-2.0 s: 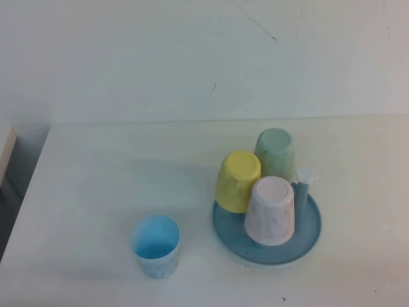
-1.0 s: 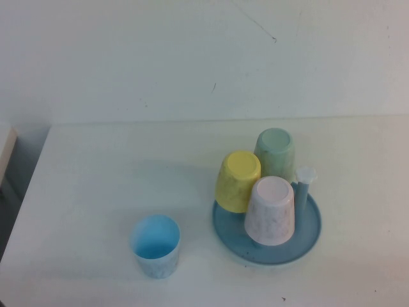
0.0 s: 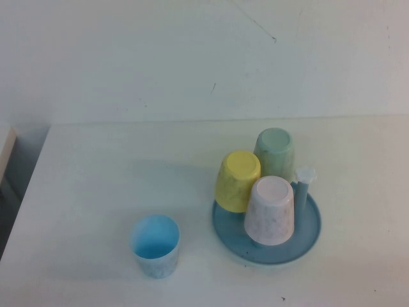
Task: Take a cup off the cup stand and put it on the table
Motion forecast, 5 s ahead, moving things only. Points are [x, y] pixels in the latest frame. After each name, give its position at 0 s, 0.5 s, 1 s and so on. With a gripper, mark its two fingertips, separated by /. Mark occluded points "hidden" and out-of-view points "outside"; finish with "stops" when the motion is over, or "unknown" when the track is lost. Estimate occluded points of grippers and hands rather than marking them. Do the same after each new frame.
pink cup: [270, 211] [270, 211] [270, 211] [270, 211] [270, 211] [270, 211] [269, 211] [268, 212] [274, 196] [297, 155] [264, 230]
robot's left gripper: outside [49, 258]/[49, 258] [147, 197]/[147, 197] [258, 165]/[266, 175] [252, 179]/[284, 211] [253, 179]/[284, 209] [255, 188]/[286, 217] [261, 187]/[289, 213] [265, 169]/[295, 195] [280, 122]/[319, 147] [245, 192]/[285, 218]

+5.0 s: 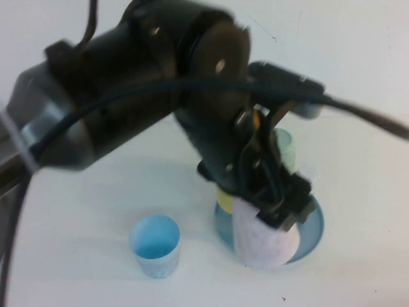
pink cup: [264, 230] [265, 304] [282, 261] [291, 237] [289, 233] [287, 231] [286, 229] [282, 221] [276, 197] [274, 186] [274, 185]
robot's left gripper: [245, 192]/[285, 218] [225, 272]/[272, 290] [266, 210]/[297, 185] [265, 233]/[285, 206] [263, 229]/[283, 203] [261, 226]/[282, 201] [260, 224]/[281, 199] [258, 219]/[278, 195] [252, 181]/[271, 156] [246, 177]/[266, 151] [248, 178]/[269, 153]
robot's right gripper: outside outside outside outside outside/[372, 277] [345, 279]/[351, 243] [330, 244]/[333, 216] [315, 255]/[316, 225] [315, 257]/[316, 225] [314, 227]/[316, 191] [302, 216]/[303, 186]

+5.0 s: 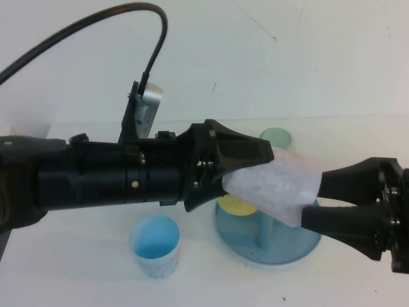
pink cup: [274, 185] [280, 179] [282, 175] [281, 167] [331, 175] [401, 204] [406, 239] [405, 254] [404, 248] stops
robot's left gripper: [248, 178]/[269, 153] [254, 176]/[277, 152] [256, 172]/[279, 149] [244, 169]/[270, 145] [189, 141]/[196, 125] [188, 169]/[188, 169] [186, 182]/[186, 182] [186, 182]/[186, 182] [186, 182]/[186, 182] [183, 184]/[184, 184] [97, 162]/[97, 163]
robot's right gripper: [302, 216]/[303, 186] [284, 197]/[285, 188] [284, 196]/[284, 191] [284, 195]/[284, 193] [308, 206]/[308, 204] outside outside outside [398, 254]/outside outside outside

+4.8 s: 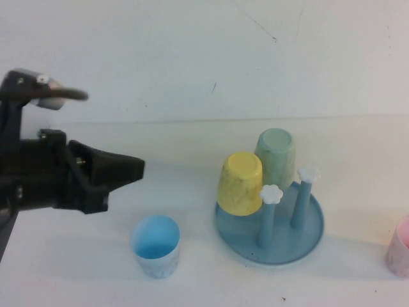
robot's left gripper: [144, 169]/[145, 169] [42, 197]/[42, 197] [61, 278]/[61, 278] outside outside outside outside outside outside outside outside

